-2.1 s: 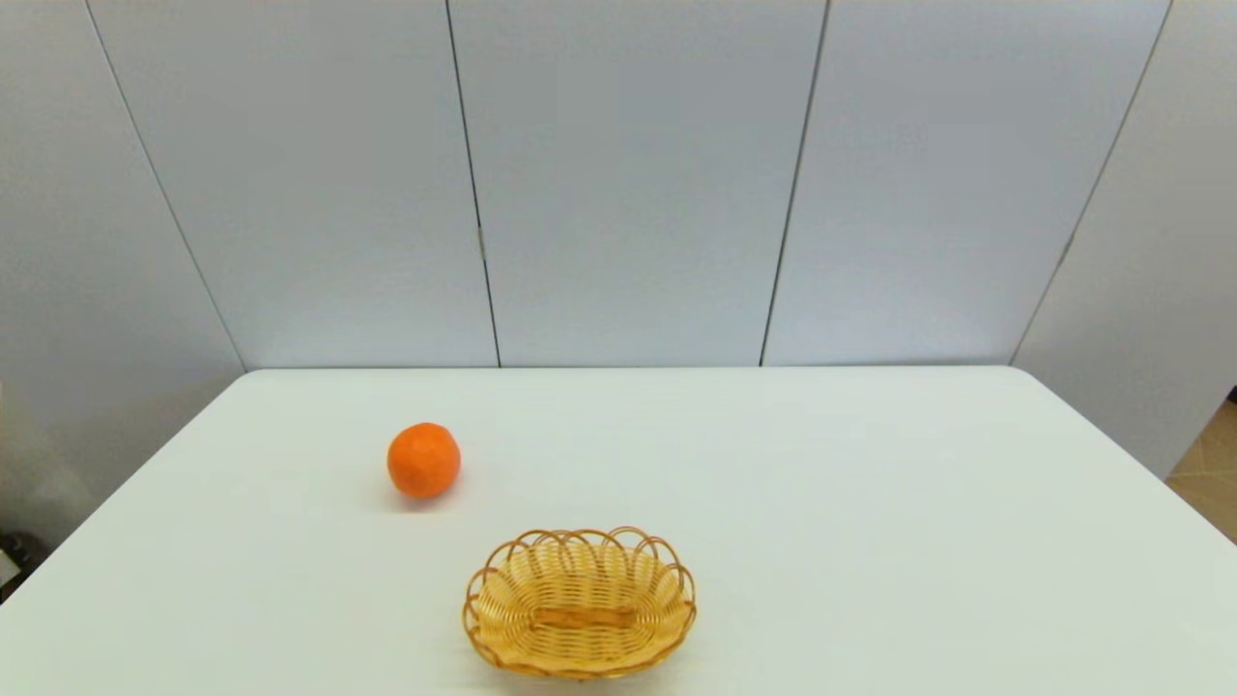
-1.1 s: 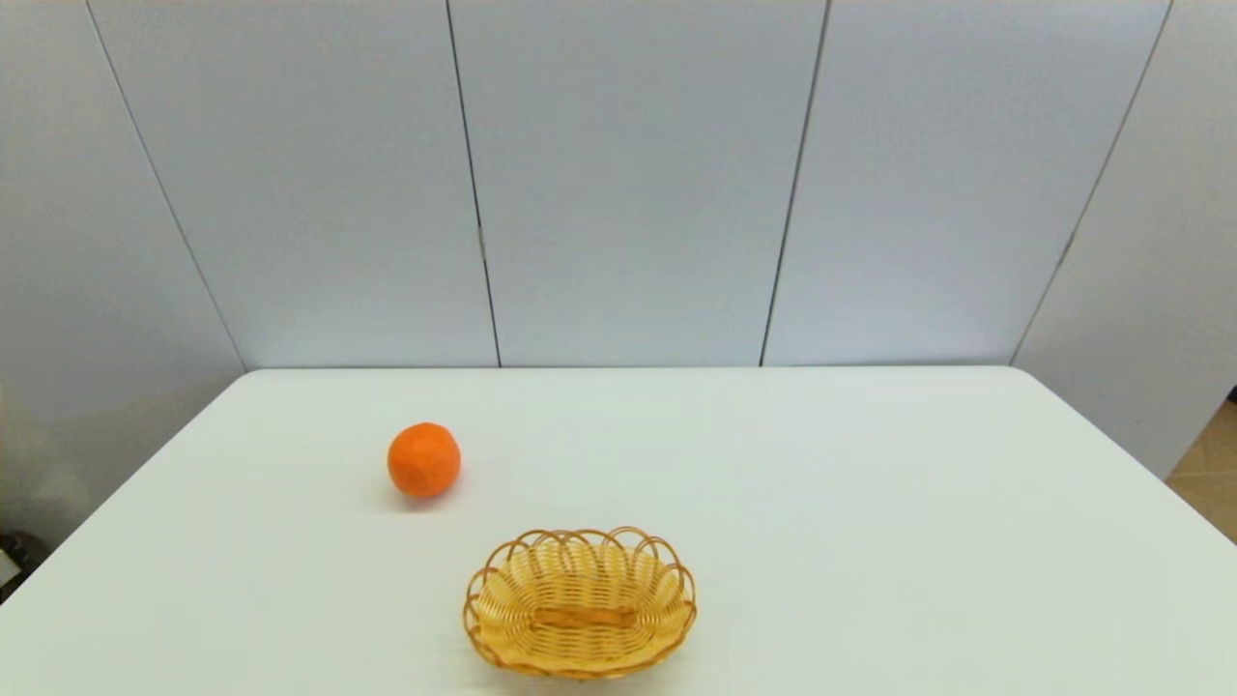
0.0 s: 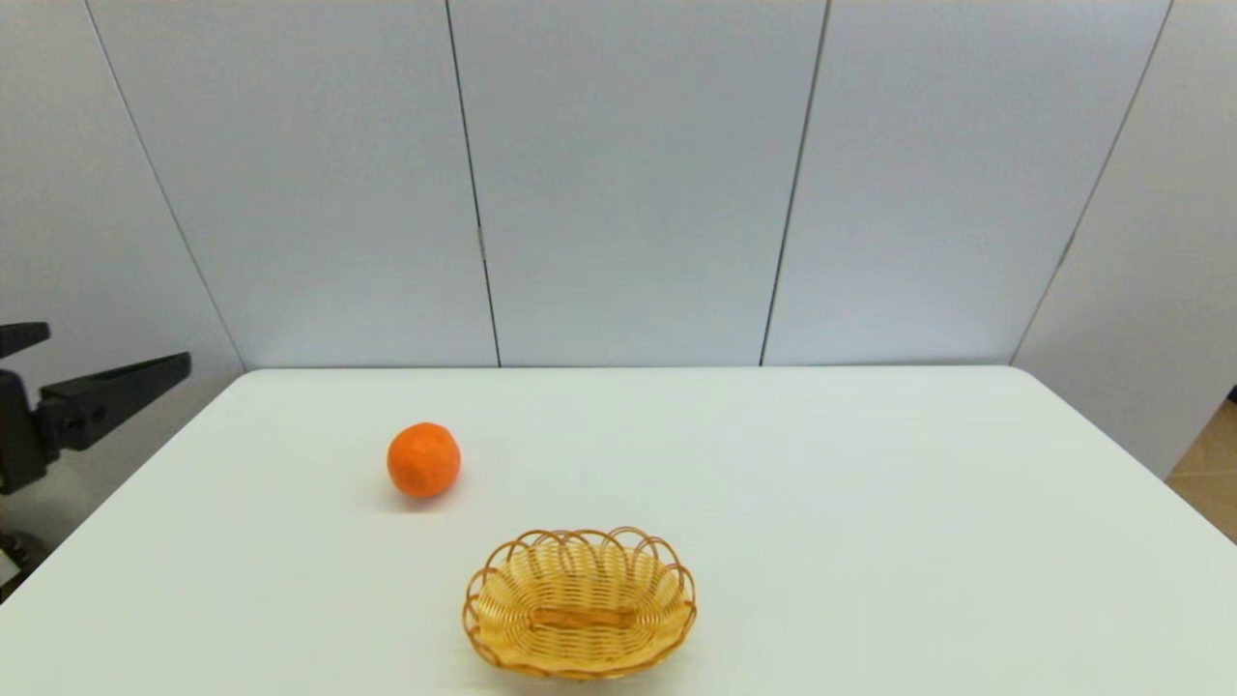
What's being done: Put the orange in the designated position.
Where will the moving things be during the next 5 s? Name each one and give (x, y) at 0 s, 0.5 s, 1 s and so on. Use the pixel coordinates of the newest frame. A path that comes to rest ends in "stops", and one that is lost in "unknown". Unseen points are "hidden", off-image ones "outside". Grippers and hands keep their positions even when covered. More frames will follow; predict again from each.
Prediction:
orange: (423, 460) (423, 460) (423, 460) (423, 460) (423, 460) (423, 460) (423, 460) (417, 450) (466, 369) (594, 288) (707, 314)
robot's left gripper: (101, 353) (300, 348) (350, 423) (382, 417) (401, 436) (415, 443) (426, 447) (429, 442) (467, 354) (609, 260) (742, 294)

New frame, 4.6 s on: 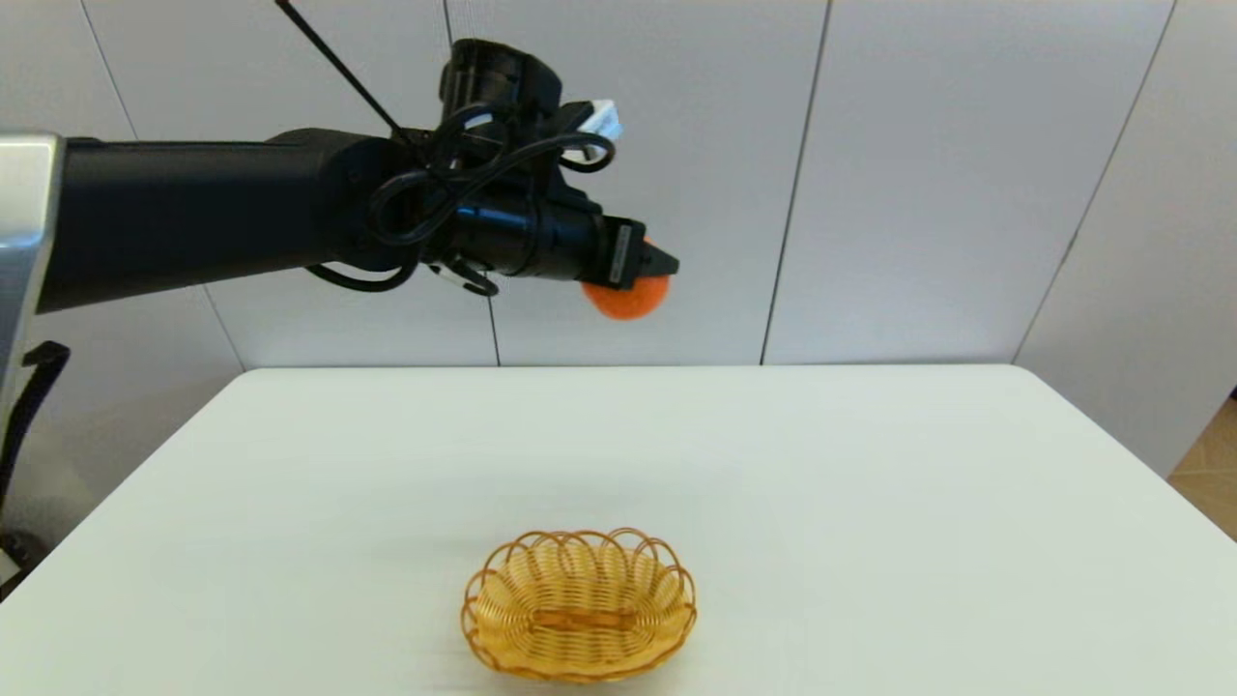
orange: (626, 276) (728, 324) (717, 338) (578, 370) (439, 433) (382, 512) (372, 555) (369, 583) (373, 592) (379, 595) (381, 603)
robot's left gripper: (643, 256) (754, 304) (736, 320) (601, 349) (461, 414) (410, 493) (402, 536) (398, 559) stops

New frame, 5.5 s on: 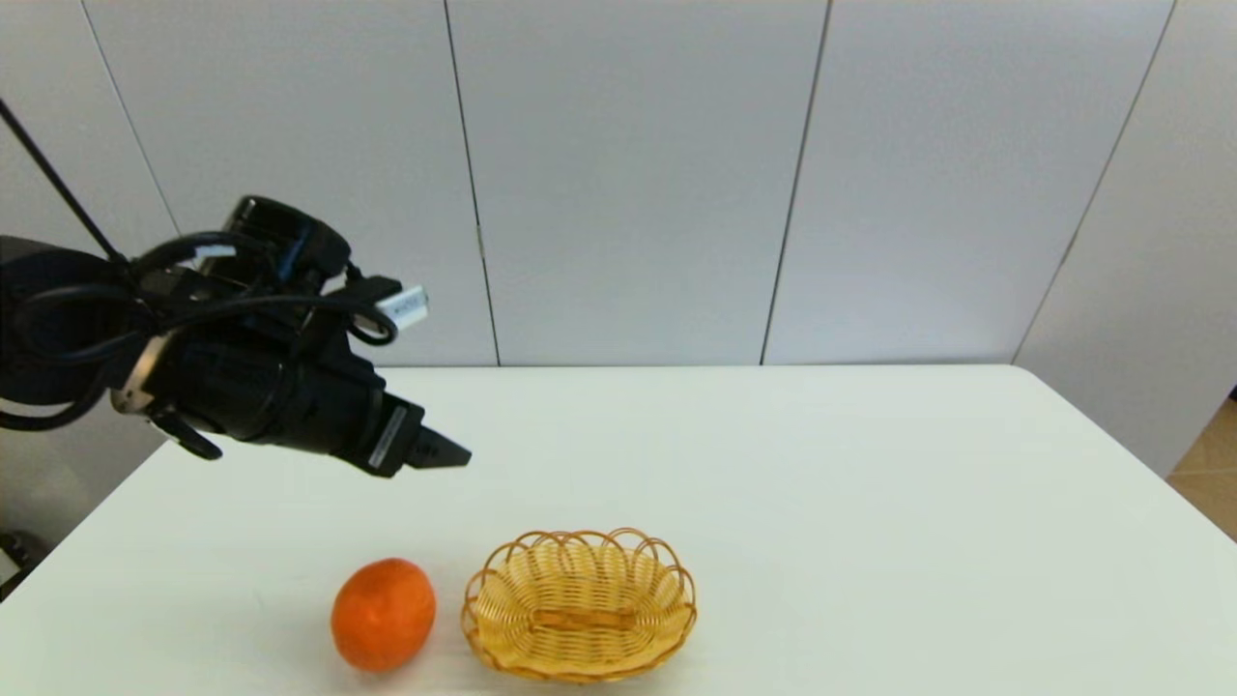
robot's left gripper: (416, 408) (245, 286) (22, 306) outside outside outside outside outside stops

